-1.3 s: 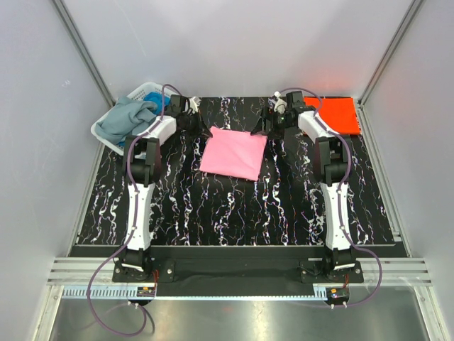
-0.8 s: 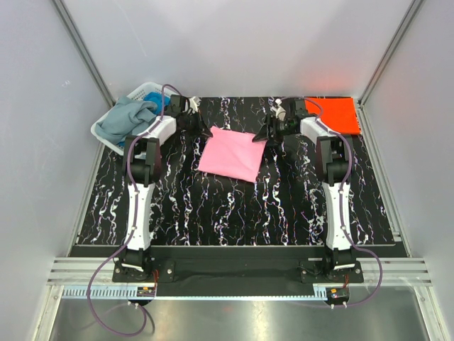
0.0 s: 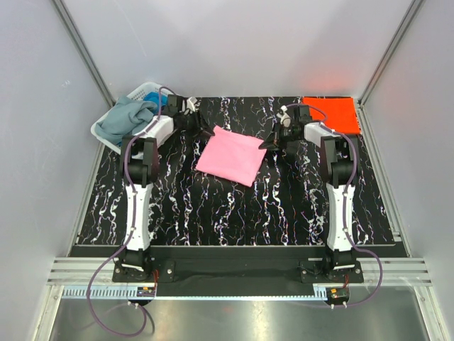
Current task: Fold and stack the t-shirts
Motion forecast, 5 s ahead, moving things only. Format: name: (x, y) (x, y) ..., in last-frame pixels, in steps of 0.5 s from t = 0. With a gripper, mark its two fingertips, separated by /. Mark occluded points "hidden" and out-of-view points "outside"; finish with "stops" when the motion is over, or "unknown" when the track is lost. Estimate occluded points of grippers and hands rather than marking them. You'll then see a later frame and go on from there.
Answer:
folded pink t-shirt: (231, 156) (243, 151) (251, 146) (253, 147) (253, 147) (253, 147) (258, 145) (272, 139) (296, 134) (315, 124) (324, 116)
robot's left gripper: (209, 137)/(213, 134) (201, 129)/(206, 125) (200, 128)/(205, 125) (206, 136)/(212, 133) (209, 146)/(216, 143) (215, 147)/(216, 147) (217, 152)/(217, 152) (205, 152)/(210, 151) (218, 164)/(223, 163) (225, 167)/(230, 167) (225, 168)/(230, 167)
robot's right gripper: (260, 149)/(260, 149) (269, 139)/(269, 139) (275, 132)/(275, 132) (274, 131)/(284, 133) (274, 131)/(288, 134) (271, 132)/(279, 136) (275, 134)/(275, 134) (289, 120)/(289, 120) (319, 114)/(319, 114) (331, 98)/(331, 98) (342, 92)/(342, 92)

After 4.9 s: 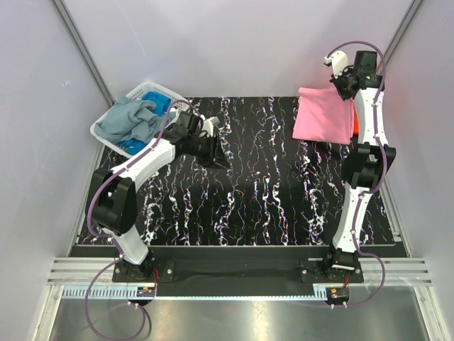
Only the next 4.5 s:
folded pink t-shirt: (324, 116) (326, 115) (329, 114) (333, 108) stops
robot's left gripper: (225, 168)/(230, 167) (225, 168)/(229, 167) (226, 168)/(230, 167) (226, 169)/(231, 168) (226, 171)/(231, 170) (226, 174)/(231, 173) (224, 155)/(229, 155) (188, 136)/(206, 142) (181, 161)/(199, 167) (180, 164)/(198, 170)
robot's right gripper: (341, 92)/(341, 92) (343, 91)/(343, 91) (343, 91)/(343, 91) (348, 79)/(348, 79) (348, 90)/(348, 90) (348, 81)/(363, 73) (309, 86)/(332, 82) (290, 126)/(311, 130) (287, 159)/(305, 167) (293, 158)/(311, 165)

